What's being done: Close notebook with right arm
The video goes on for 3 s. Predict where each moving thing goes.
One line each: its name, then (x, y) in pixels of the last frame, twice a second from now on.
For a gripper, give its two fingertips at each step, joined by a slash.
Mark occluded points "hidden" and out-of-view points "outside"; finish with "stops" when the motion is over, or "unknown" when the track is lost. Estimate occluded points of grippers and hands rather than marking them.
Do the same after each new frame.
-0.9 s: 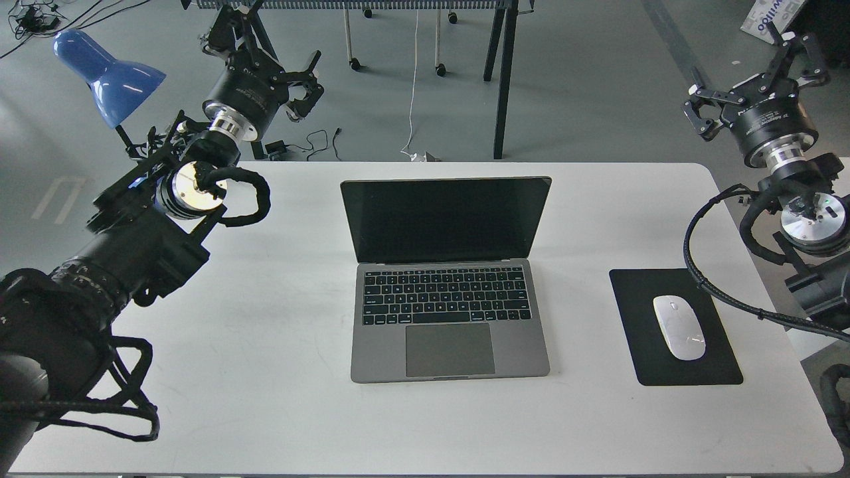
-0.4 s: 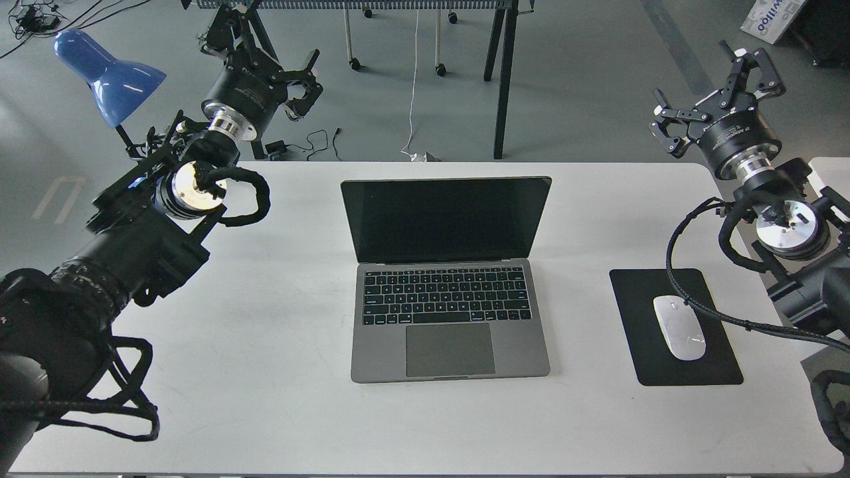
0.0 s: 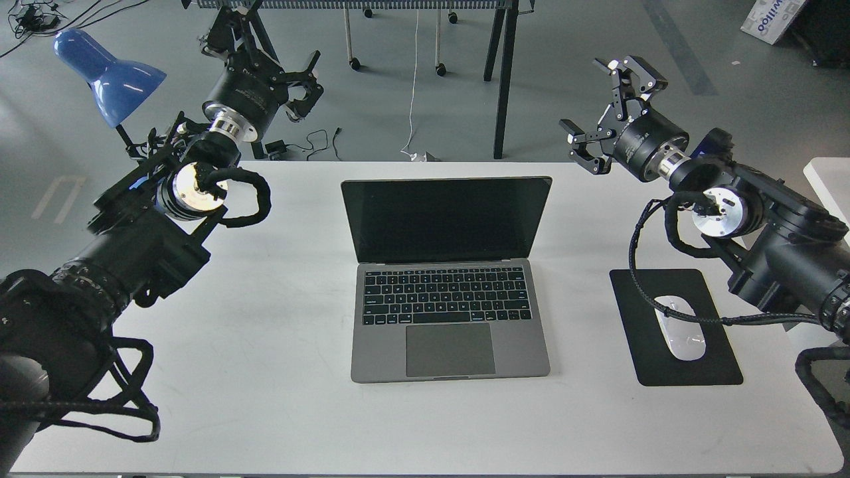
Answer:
grey laptop: (448, 279) (449, 288) (450, 313) stops
robot's right gripper: (602, 62)/(570, 116) (517, 98)/(512, 153) (480, 151)/(485, 203) (473, 203)/(488, 249) (476, 247)/(496, 287) (483, 281)/(508, 316) (487, 278)/(511, 313)

